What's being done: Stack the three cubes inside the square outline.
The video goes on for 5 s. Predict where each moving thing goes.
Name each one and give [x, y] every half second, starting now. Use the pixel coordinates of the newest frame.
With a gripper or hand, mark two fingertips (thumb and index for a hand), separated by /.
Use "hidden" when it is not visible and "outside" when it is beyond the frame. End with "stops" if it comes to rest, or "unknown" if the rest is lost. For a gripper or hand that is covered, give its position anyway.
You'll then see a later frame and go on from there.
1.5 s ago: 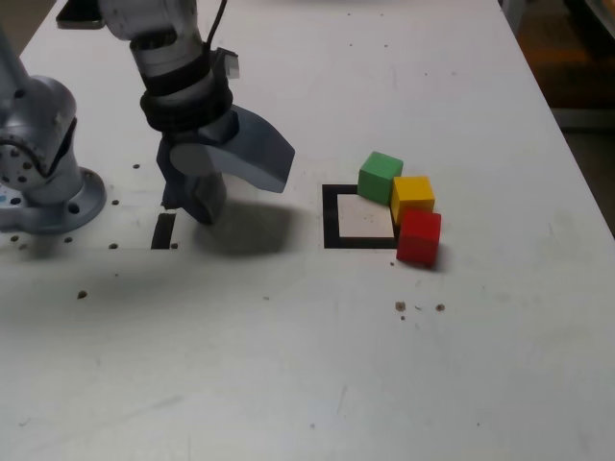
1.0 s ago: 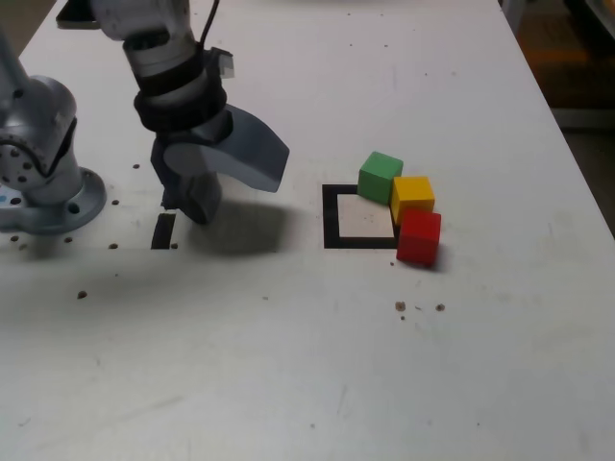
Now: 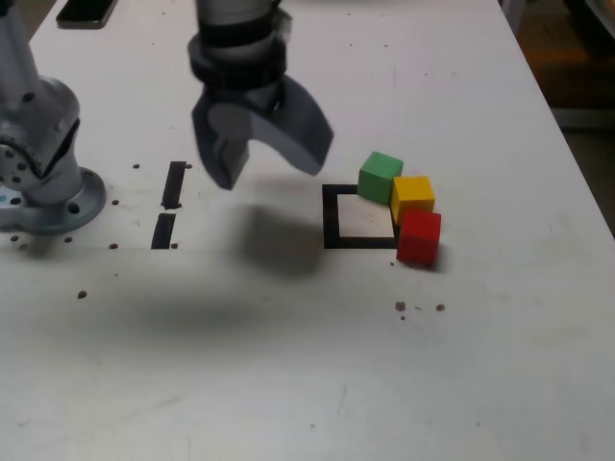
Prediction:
red cube: [419, 238] [419, 238] [419, 238] [419, 238] [419, 238] [419, 238] [399, 224] [341, 188] [343, 192] [350, 197] [399, 195]
yellow cube: [412, 201] hidden hidden hidden hidden hidden hidden [412, 201] [412, 201] [412, 201] [456, 199]
gripper: [337, 188]/[251, 172] [446, 244]/[346, 221] [484, 302]/[384, 273] [475, 298]/[381, 270] [467, 287]/[382, 263] [418, 272]/[397, 266] [383, 251]/[383, 251] [308, 206]/[308, 206] [320, 224]/[320, 224] [330, 223]/[330, 223] [376, 221]/[376, 221]

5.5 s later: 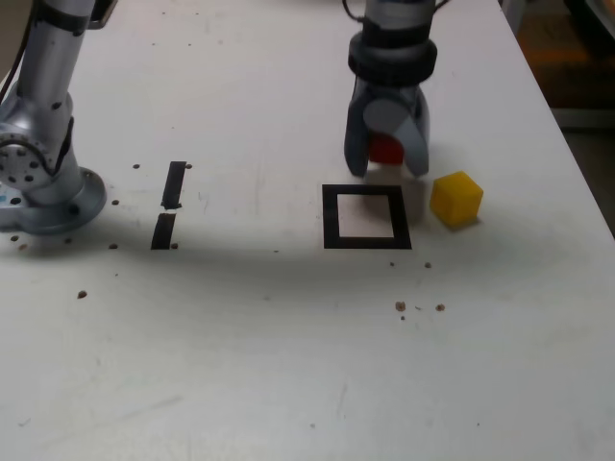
red cube: [387, 140] [366, 156] [357, 181] [362, 187] [364, 191] [374, 205] stops
gripper: [373, 163]/[373, 163] [347, 180]/[347, 180] [354, 216]/[340, 214] [389, 227]/[349, 220] [413, 231]/[348, 221] [420, 231]/[341, 216] [434, 150]/[341, 143] [515, 146]/[416, 144] [505, 181]/[416, 175] [509, 190]/[426, 185] [490, 211]/[421, 204]

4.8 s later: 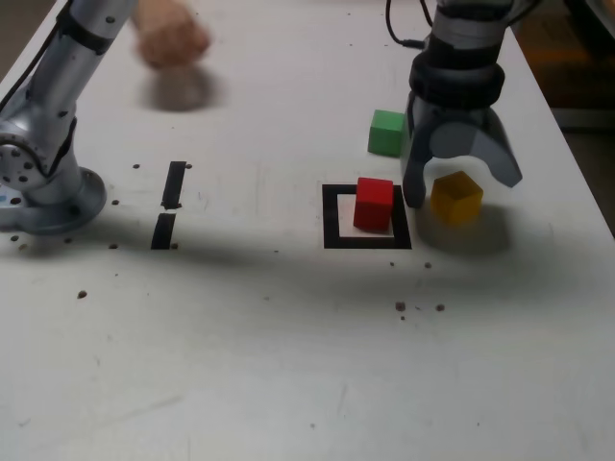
yellow cube: [456, 199] [459, 202] [459, 208] [453, 220] [453, 220] [453, 220] [453, 220] [453, 220] [454, 222] [441, 212] [406, 181]
hand on the left: [205, 50]/[191, 60] [196, 81]/[183, 81] [189, 106]/[176, 99] [189, 105]/[176, 98] outside outside outside outside outside outside outside
gripper: [498, 204]/[422, 197] [466, 213]/[422, 208] [446, 212]/[436, 211] [432, 164]/[422, 163] [377, 146]/[364, 144] [472, 164]/[380, 158] [524, 202]/[432, 200] [521, 225]/[434, 221] [501, 235]/[427, 230] [469, 240]/[449, 240] [445, 181]/[436, 180]

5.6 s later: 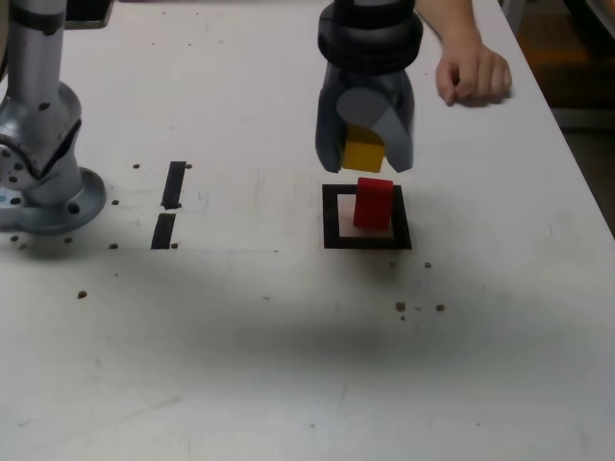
yellow cube: [364, 145] [369, 164] [376, 178] [377, 181] [373, 177] stops
green cube: hidden hidden hidden hidden [386, 134] [386, 134] [386, 134] [387, 134] [388, 135] [389, 135] [374, 110]
gripper: [365, 163]/[351, 161] [378, 185]/[355, 182] [399, 198]/[362, 193] [407, 205]/[356, 198] [409, 171]/[338, 163] [417, 104]/[336, 95] [435, 109]/[357, 97] [416, 130]/[348, 109] [421, 144]/[357, 123] [402, 150]/[373, 141] [374, 135]/[363, 131]

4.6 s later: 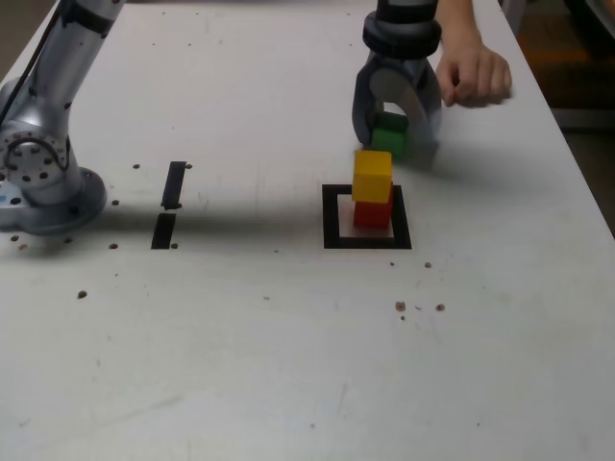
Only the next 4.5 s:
green cube: [389, 135] [371, 104] [357, 68] [361, 95] [368, 126] [373, 139] [372, 147] stops
gripper: [397, 148]/[379, 143] [368, 117]/[357, 114] [356, 68]/[343, 65] [372, 119]/[355, 117] [380, 149]/[356, 145] [399, 155]/[366, 151] [429, 163]/[356, 153] [431, 125]/[348, 116] [286, 84]/[204, 70] [258, 147]/[181, 137]

